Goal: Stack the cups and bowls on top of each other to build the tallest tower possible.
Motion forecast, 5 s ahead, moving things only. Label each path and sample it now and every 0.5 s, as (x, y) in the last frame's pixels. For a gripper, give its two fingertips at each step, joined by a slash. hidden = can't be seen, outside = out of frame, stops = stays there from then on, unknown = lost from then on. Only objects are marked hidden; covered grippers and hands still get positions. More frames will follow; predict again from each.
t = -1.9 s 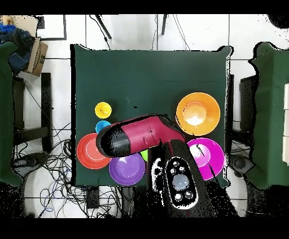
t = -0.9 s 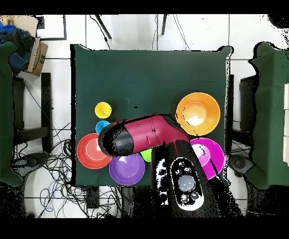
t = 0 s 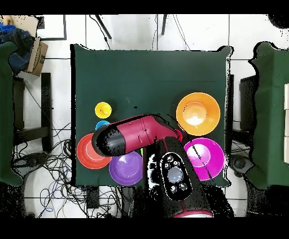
gripper: (124, 128)/(133, 128) (122, 130)/(131, 130) (121, 130)/(130, 130) (121, 130)/(130, 130) (121, 130)/(131, 130) (122, 131)/(131, 131) (125, 132)/(134, 133) (127, 132)/(136, 133) (127, 132)/(135, 133) (126, 133)/(135, 133) (123, 137)/(132, 137)

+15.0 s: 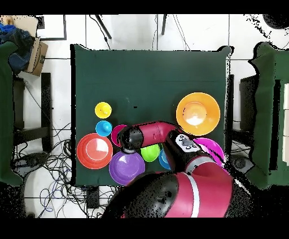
dark pink cup: (122, 136) (121, 135) (120, 135) (120, 135) (120, 135) (122, 133) (125, 128) (126, 126) (125, 125) (126, 124) (129, 123)
gripper: (123, 138)/(131, 139) (124, 137)/(132, 137) (129, 133)/(129, 133) (129, 133)/(129, 133) (129, 133)/(129, 133) (131, 131)/(132, 131) (134, 128)/(134, 128) (135, 126)/(135, 126) (135, 125)/(135, 125) (135, 124)/(135, 124) (138, 122)/(138, 122)

